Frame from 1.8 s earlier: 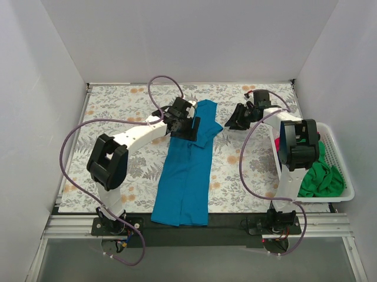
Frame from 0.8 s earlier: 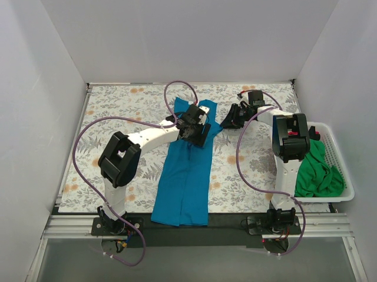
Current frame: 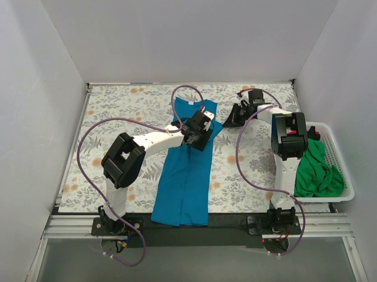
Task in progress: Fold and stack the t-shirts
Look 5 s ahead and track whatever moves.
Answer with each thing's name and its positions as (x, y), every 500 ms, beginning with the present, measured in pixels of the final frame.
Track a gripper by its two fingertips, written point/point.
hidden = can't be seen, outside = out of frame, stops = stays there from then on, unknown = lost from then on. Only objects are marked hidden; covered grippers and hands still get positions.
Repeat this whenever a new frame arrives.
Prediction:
robot's left gripper: (193, 142)/(202, 147) (197, 144)/(205, 150) (199, 142)/(205, 148) (201, 144)/(205, 147) (204, 144)/(205, 145) (200, 145)/(201, 145) (195, 139)/(196, 139) (195, 142)/(197, 142) (189, 137)/(191, 137) (186, 134)/(187, 134) (176, 137)/(179, 136)
robot's right gripper: (223, 125)/(223, 125) (226, 125)/(226, 125) (226, 125)/(226, 125) (226, 126)/(226, 126) (226, 125)/(226, 125) (225, 119)/(225, 119) (220, 112)/(220, 112) (212, 111)/(212, 111) (207, 108)/(207, 108) (204, 106)/(210, 111) (214, 114)/(221, 118)

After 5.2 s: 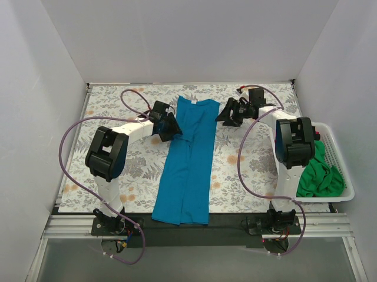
blue t-shirt: (189, 162) (189, 162) (190, 160) (189, 153) (202, 142) (200, 142) stops
robot's left gripper: (173, 138)/(181, 133) (184, 114)/(187, 113) (186, 121)/(189, 119) (186, 116)/(189, 114) (186, 109)/(193, 102) (174, 104)/(188, 96) (172, 165)/(189, 160) (165, 179)/(180, 175) (169, 186)/(184, 182) (173, 191)/(187, 189) (178, 194)/(182, 194)
robot's right gripper: (216, 120)/(223, 124) (217, 134)/(224, 137) (211, 137)/(217, 139) (203, 129)/(205, 130) (215, 112)/(218, 114) (221, 120)/(230, 122) (224, 174)/(233, 174) (224, 182)/(231, 182) (229, 184)/(233, 184) (231, 185)/(231, 185) (230, 187)/(230, 187)

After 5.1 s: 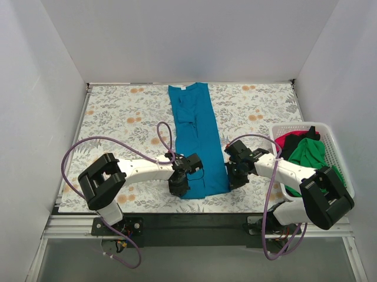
blue t-shirt: (198, 143) (199, 154) (197, 143) (195, 132) (195, 130) (195, 130) (195, 130) (195, 130) (193, 144) (193, 152) (193, 152)
robot's left gripper: (179, 196)/(181, 196) (176, 207)/(178, 207) (178, 162)/(179, 162) (174, 138)/(175, 138) (174, 132)/(175, 132) (168, 134)/(179, 132) (173, 132)/(180, 130) (176, 154)/(180, 153) (173, 174)/(174, 173) (158, 181)/(172, 174) (163, 192)/(179, 187)
robot's right gripper: (229, 189)/(229, 189) (232, 199)/(232, 199) (218, 155)/(218, 155) (216, 135)/(216, 135) (217, 128)/(217, 128) (213, 127)/(217, 126) (206, 125)/(210, 125) (211, 154)/(214, 154) (215, 170)/(217, 171) (222, 172)/(227, 173) (221, 181)/(229, 181)

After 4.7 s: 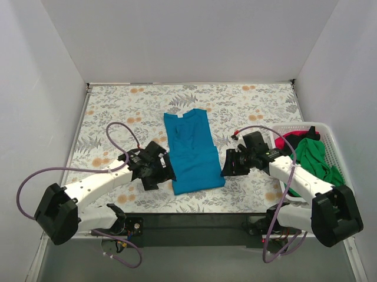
blue t-shirt: (193, 152) (193, 152) (193, 152) (193, 152) (193, 152) (193, 157) (192, 174) (190, 169) (190, 163) (188, 161) (186, 159)
robot's left gripper: (158, 188)/(176, 180) (164, 191)/(180, 187) (165, 193)/(180, 189) (165, 194)/(179, 190) (168, 196)/(180, 192) (179, 194)/(180, 194) (172, 223)/(174, 223) (173, 197)/(174, 197) (167, 172)/(169, 171) (164, 158)/(165, 157) (160, 157)/(161, 156)
robot's right gripper: (221, 174)/(228, 174) (221, 182)/(229, 181) (220, 187)/(225, 185) (223, 186)/(223, 186) (223, 186)/(223, 186) (223, 186)/(223, 186) (231, 204)/(231, 204) (221, 173)/(221, 173) (210, 147)/(210, 147) (200, 135)/(200, 135) (198, 136)/(198, 136)

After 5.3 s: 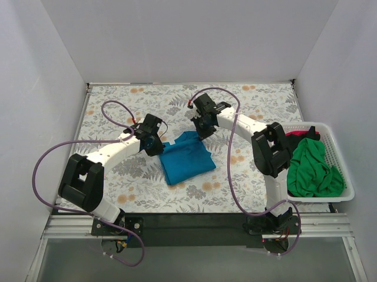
robot's left gripper: (160, 152)/(161, 152) (153, 153)/(166, 146) (163, 146)/(167, 144) (163, 144)/(166, 143) (162, 135)/(172, 130) (174, 158)/(177, 156) (167, 170)/(170, 168) (148, 157)/(161, 147) (141, 161)/(156, 151) (139, 161)/(157, 152) (142, 166)/(160, 155)
robot's right gripper: (200, 139)/(200, 139) (198, 137)/(203, 135) (183, 139)/(187, 137) (191, 136)/(194, 136) (198, 127)/(201, 127) (196, 154)/(198, 154) (205, 155)/(207, 156) (171, 161)/(173, 160) (172, 167)/(174, 167) (184, 135)/(193, 133) (201, 147)/(212, 144)

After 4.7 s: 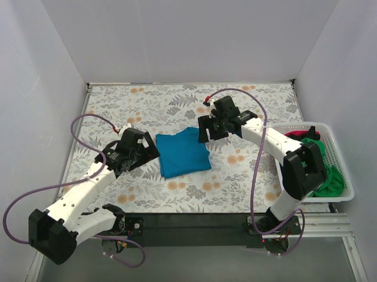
blue t-shirt: (184, 153) (184, 153) (184, 153) (215, 128) (244, 107) (264, 106) (270, 106) (275, 106) stops
robot's left gripper: (140, 162)/(159, 153) (144, 167)/(161, 156) (145, 165)/(163, 157) (145, 163)/(163, 155) (143, 167)/(162, 160) (142, 170)/(160, 162) (142, 169)/(160, 162) (140, 166)/(159, 157) (122, 151)/(142, 139) (106, 152)/(127, 139) (87, 158)/(106, 146)
robot's right gripper: (198, 141)/(210, 138) (201, 153)/(211, 150) (199, 156)/(205, 154) (216, 134)/(216, 134) (263, 103)/(263, 103) (288, 103)/(288, 103) (295, 104)/(296, 104) (290, 105)/(302, 105) (283, 88)/(302, 93) (286, 128)/(312, 130) (280, 149)/(306, 150)

